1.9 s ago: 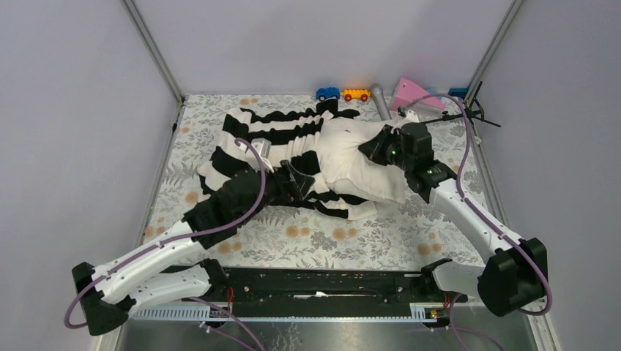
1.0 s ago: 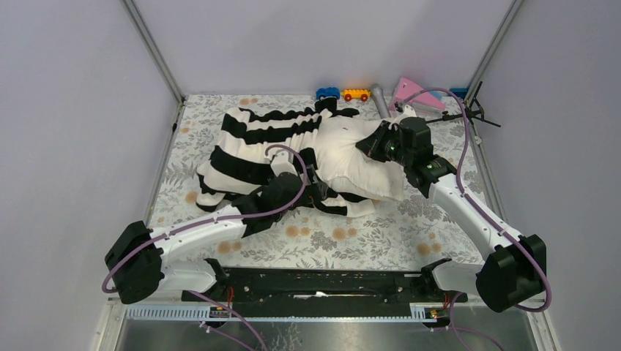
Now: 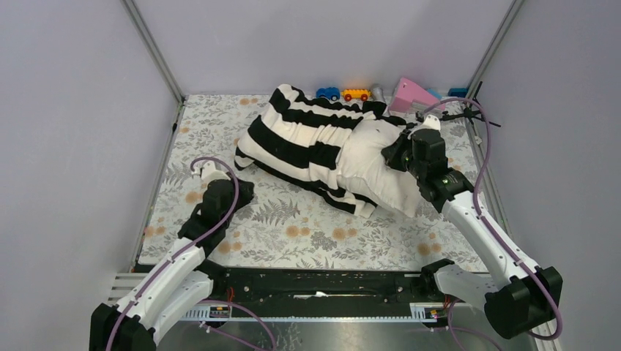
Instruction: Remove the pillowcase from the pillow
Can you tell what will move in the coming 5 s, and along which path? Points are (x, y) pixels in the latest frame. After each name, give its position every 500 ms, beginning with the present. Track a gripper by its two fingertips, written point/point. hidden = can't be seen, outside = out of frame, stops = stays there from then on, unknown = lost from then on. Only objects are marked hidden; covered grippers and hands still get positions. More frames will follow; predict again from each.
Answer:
white pillow: (338, 154) (332, 152) (332, 152) (331, 155) (324, 159) (319, 165) (318, 170) (318, 172) (319, 172) (325, 168) (328, 170)
black and white striped pillowcase: (305, 143) (299, 142) (298, 141) (293, 133) (279, 135) (273, 137) (273, 139) (272, 139) (273, 143) (276, 152) (273, 153)
robot's left gripper: (251, 184)/(252, 183) (299, 196)/(324, 202) (305, 175)/(325, 178) (284, 164)/(285, 164) (279, 166)/(281, 166) (278, 174)/(279, 174) (276, 179)/(277, 179) (278, 181)/(278, 181) (278, 182)/(278, 182) (266, 180)/(267, 180) (258, 182)/(258, 182)
robot's right gripper: (383, 151)/(383, 151) (375, 150)/(375, 150) (374, 152)/(374, 152) (378, 154)/(378, 154) (351, 156)/(365, 159) (352, 153)/(374, 159) (350, 158)/(370, 159) (309, 187)/(331, 169) (322, 189)/(326, 184) (370, 168)/(370, 168) (367, 172)/(367, 172)

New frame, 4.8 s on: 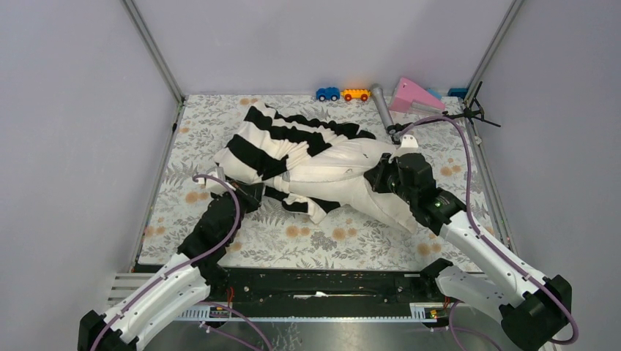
white pillow: (330, 170) (326, 170) (323, 171) (323, 173) (335, 175) (344, 177) (351, 181) (351, 184) (351, 187) stops
black and white striped pillowcase: (278, 153) (265, 153) (258, 153) (259, 155) (273, 160) (282, 165) (289, 169) (291, 163) (292, 159) (284, 169) (275, 173)
robot's left gripper: (259, 182)/(259, 182) (263, 169)/(264, 169) (272, 158)/(273, 158) (271, 162)/(272, 161) (271, 163)/(272, 163) (270, 171)/(270, 171) (268, 170)/(297, 170) (272, 167)/(303, 167) (269, 168)/(269, 168) (265, 147)/(266, 147) (274, 152)/(274, 152)
robot's right gripper: (369, 172)/(369, 172) (361, 158)/(370, 158) (330, 161)/(355, 150) (296, 171)/(319, 151) (316, 166)/(316, 166) (345, 168)/(345, 168) (343, 162)/(343, 162) (341, 163)/(341, 163) (356, 168)/(356, 168) (347, 157)/(348, 156) (332, 165)/(359, 151)

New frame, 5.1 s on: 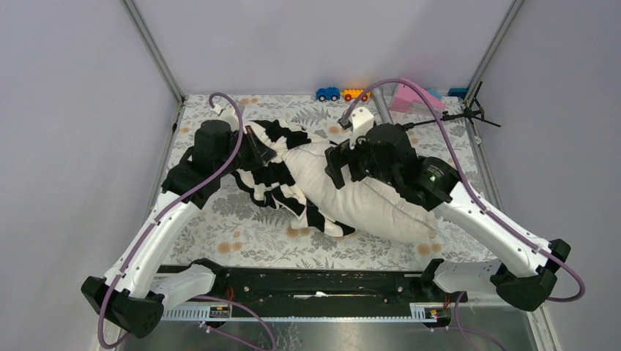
white pillow: (345, 187) (345, 186) (347, 172) (345, 171) (356, 181) (361, 197) (359, 205) (359, 208) stops
black and white striped pillowcase: (275, 174) (276, 173) (284, 145) (283, 143) (293, 137) (293, 144) (289, 153) (293, 152) (301, 158) (299, 159) (302, 154)
robot's left gripper: (275, 152)/(275, 152) (272, 150)/(273, 149) (258, 177)/(278, 168) (303, 205)/(326, 205) (288, 184)/(290, 183) (253, 170)/(254, 170) (279, 170)/(280, 169) (280, 170)/(281, 170) (281, 179)/(306, 178) (290, 200)/(311, 208) (291, 212)/(315, 217)
robot's right gripper: (325, 169)/(352, 151) (318, 195)/(339, 172) (326, 154)/(326, 154) (318, 153)/(318, 153) (336, 157)/(336, 157) (348, 161)/(348, 161) (325, 162)/(350, 150) (327, 203)/(350, 184) (341, 198)/(342, 198) stops

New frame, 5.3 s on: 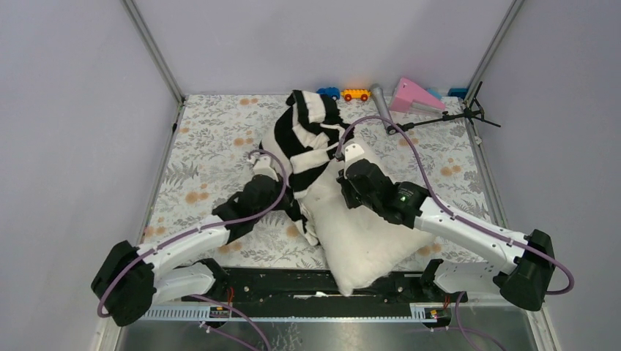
white pillow: (362, 213) (361, 207) (360, 201) (361, 198) (366, 200) (366, 197) (372, 193) (397, 205) (398, 213) (397, 232) (397, 229)
black and white striped pillowcase: (305, 151) (285, 175) (283, 171) (282, 168) (285, 167) (287, 167) (283, 180) (262, 195) (266, 196) (270, 195) (270, 187)
robot's left gripper: (292, 192)/(293, 191) (251, 182)/(252, 181) (265, 185)/(266, 185) (260, 186)/(278, 181) (272, 176)/(297, 174) (265, 173)/(266, 172) (253, 177)/(254, 176) (225, 178)/(226, 176) (241, 173)/(242, 172) (249, 171)/(251, 170) (259, 164)/(261, 163)
robot's right gripper: (344, 190)/(344, 190) (378, 172)/(378, 172) (337, 154)/(363, 148) (319, 187)/(344, 172) (330, 188)/(330, 188) (347, 184)/(347, 184) (383, 179)/(383, 179) (427, 179)/(427, 179) (362, 175)/(387, 171) (344, 203)/(370, 192) (356, 199)/(356, 199)

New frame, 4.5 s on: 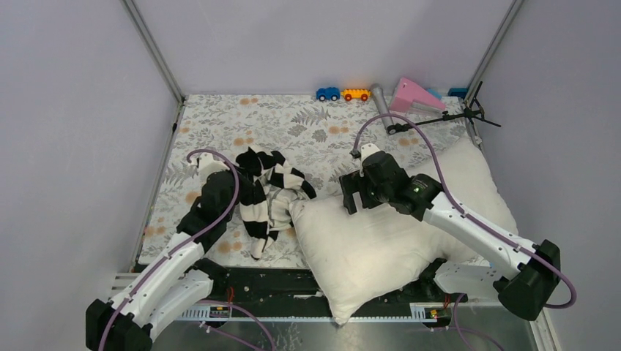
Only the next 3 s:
white pillow: (397, 232) (397, 229) (382, 137) (380, 113) stops
black and white striped pillowcase: (271, 195) (270, 187) (242, 133) (237, 123) (239, 128) stops
robot's left gripper: (249, 170)/(251, 169) (259, 162)/(261, 162) (211, 95)/(219, 82) (218, 144)/(239, 128) (228, 172)/(255, 166) (213, 178)/(237, 172) (218, 170)/(241, 167)
robot's right gripper: (345, 203)/(371, 192) (356, 197)/(356, 197) (365, 67)/(385, 73) (380, 118)/(408, 121) (394, 179)/(422, 180) (399, 174)/(426, 175) (405, 170)/(432, 173)

